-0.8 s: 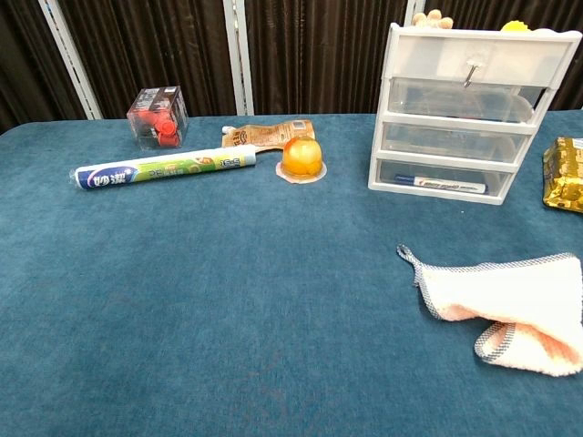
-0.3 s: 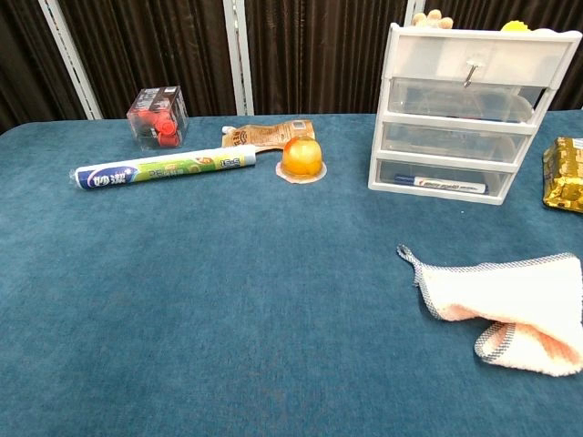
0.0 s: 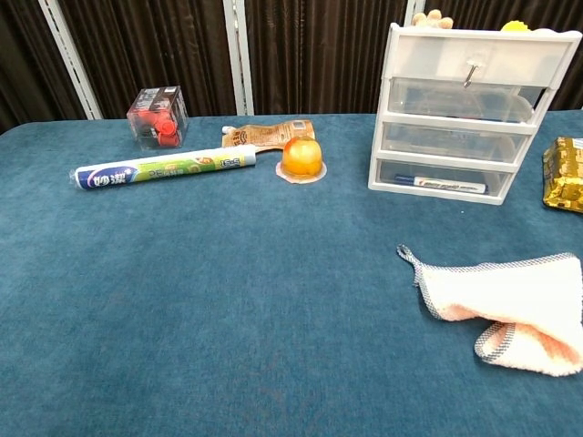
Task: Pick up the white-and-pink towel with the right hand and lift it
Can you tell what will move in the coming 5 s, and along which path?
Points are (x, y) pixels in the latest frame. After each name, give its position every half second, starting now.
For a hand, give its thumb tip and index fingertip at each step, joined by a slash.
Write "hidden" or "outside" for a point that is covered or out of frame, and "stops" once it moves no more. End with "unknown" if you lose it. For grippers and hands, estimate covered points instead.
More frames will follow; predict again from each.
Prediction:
white-and-pink towel: (516, 308) (516, 308) (516, 309) (513, 309) (508, 262) (521, 161) (543, 120) (550, 127) (553, 129) (549, 129) (546, 134)
right robot hand: outside outside outside (511, 329)/(501, 278) (498, 244)/(516, 234) (516, 133)/(539, 123) (543, 89)/(567, 81) (554, 96)/(576, 88) (559, 98)/(580, 90) (554, 98)/(577, 89) (549, 102)/(572, 94)

